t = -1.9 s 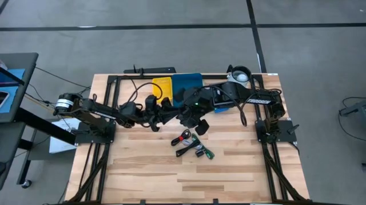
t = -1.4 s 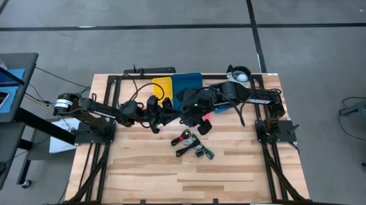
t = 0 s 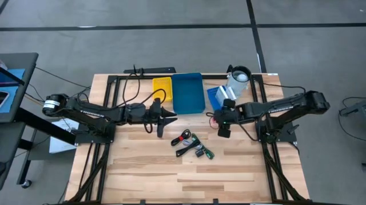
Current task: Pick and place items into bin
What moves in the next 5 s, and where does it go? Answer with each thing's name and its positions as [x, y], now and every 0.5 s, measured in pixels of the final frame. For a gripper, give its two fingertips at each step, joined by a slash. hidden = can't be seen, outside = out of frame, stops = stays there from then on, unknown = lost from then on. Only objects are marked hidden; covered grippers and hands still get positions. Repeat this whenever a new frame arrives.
pink charger plug: [214, 120] [215, 120] [216, 120] [216, 120] [216, 120] [216, 119] [216, 118] [215, 122] [210, 128] [203, 125] [199, 118]
robot's right gripper: [217, 122]/[218, 116] [216, 122]/[222, 115] [217, 125]/[224, 120] [214, 127]/[221, 122] [214, 126]/[221, 121] [212, 123]/[220, 118] [213, 119]/[220, 115] [213, 122]/[217, 119] [207, 131]/[211, 127] [200, 127]/[203, 122] [195, 120]/[197, 114]

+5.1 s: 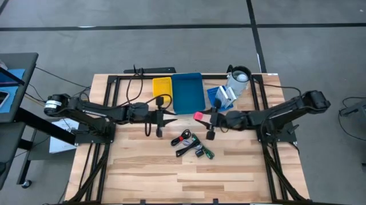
robot's left gripper: [177, 115]/[177, 118] [184, 110]/[185, 113] [188, 107]/[189, 114] [192, 111]/[192, 118] [192, 112]/[192, 118] [192, 110]/[191, 115] [193, 113]/[192, 117] [193, 113]/[192, 117] [191, 106]/[193, 114] [192, 112]/[193, 120] [194, 115]/[195, 124]

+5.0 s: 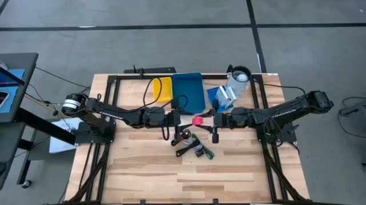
pink charger plug: [197, 121] [197, 122] [197, 122] [197, 122] [198, 121] [198, 122] [198, 122] [198, 122] [198, 121] [198, 119] [182, 100]
robot's left gripper: [194, 115]/[195, 124] [195, 121]/[195, 129] [195, 120]/[195, 128] [196, 119]/[196, 128] [196, 118]/[196, 127] [196, 120]/[196, 126] [196, 119]/[196, 125] [196, 118]/[196, 124] [196, 118]/[196, 124] [196, 116]/[197, 122] [182, 98]/[184, 103]
robot's right gripper: [195, 124]/[196, 117] [196, 125]/[196, 118] [196, 125]/[196, 118] [196, 125]/[196, 118] [196, 125]/[196, 118] [196, 126]/[196, 119] [196, 126]/[195, 118] [196, 126]/[196, 118] [196, 126]/[196, 117] [197, 128]/[197, 117] [201, 131]/[201, 120]

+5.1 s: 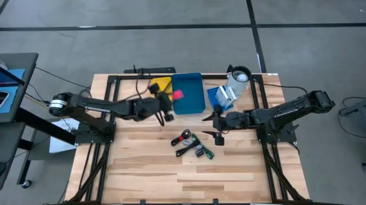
pink charger plug: [177, 95] [161, 88] hidden hidden hidden hidden hidden [158, 95] stops
robot's left gripper: [174, 94]/[177, 99] [158, 88]/[160, 93] [158, 90]/[160, 95] [160, 86]/[162, 92] [159, 86]/[161, 91] [160, 93]/[163, 98] [170, 103]/[173, 109] [170, 114]/[173, 120] [169, 121]/[171, 128] stops
robot's right gripper: [202, 131]/[202, 121] [202, 131]/[203, 121] [203, 132]/[203, 122] [203, 132]/[203, 123] [200, 134]/[201, 125] [202, 141]/[202, 132] [208, 150]/[207, 140] [208, 158]/[206, 148] [203, 160]/[199, 151] stops

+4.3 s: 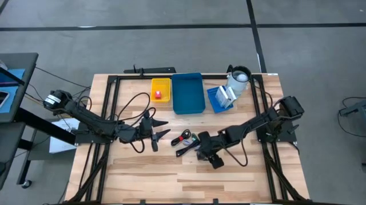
black charger plug: [200, 153] [199, 154] [199, 155] [199, 157] [196, 157] [197, 158] [196, 157] [193, 154] [190, 151] [187, 144] [184, 134]
robot's left gripper: [168, 123]/[170, 129] [168, 123]/[170, 129] [169, 123]/[171, 129] [169, 124]/[171, 130] [169, 124]/[171, 130] [169, 124]/[171, 130] [169, 124]/[171, 130] [169, 124]/[171, 130] [169, 120]/[171, 126] [169, 120]/[172, 128] [176, 128]/[177, 136]
robot's right gripper: [204, 160]/[199, 151] [203, 159]/[199, 150] [204, 160]/[199, 151] [203, 159]/[200, 153] [202, 158]/[201, 155] [202, 157]/[201, 156] [202, 157]/[201, 156] [200, 157]/[200, 155] [197, 151]/[196, 150] [195, 144]/[194, 142] [192, 134]/[191, 132]

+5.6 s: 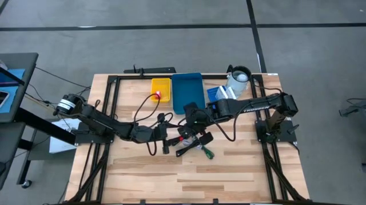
black charger plug: [182, 131] [181, 130] [180, 129] [176, 118] [170, 103] [161, 84] [160, 83] [162, 84] [164, 85] stops
robot's left gripper: [181, 127]/[182, 136] [182, 124]/[183, 133] [182, 124]/[183, 129] [182, 124]/[183, 129] [170, 100]/[174, 104] [161, 82]/[164, 86] [159, 82]/[163, 85] [157, 83]/[162, 87] [162, 88]/[166, 93] [165, 97]/[170, 102] [159, 100]/[164, 106]
robot's right gripper: [189, 128]/[188, 127] [186, 129]/[186, 127] [187, 129]/[186, 127] [190, 128]/[189, 126] [211, 117]/[211, 115] [222, 109]/[221, 107] [222, 106]/[222, 104] [221, 106]/[221, 104] [219, 111]/[219, 109] [203, 134]/[202, 132] [192, 138]/[192, 136]

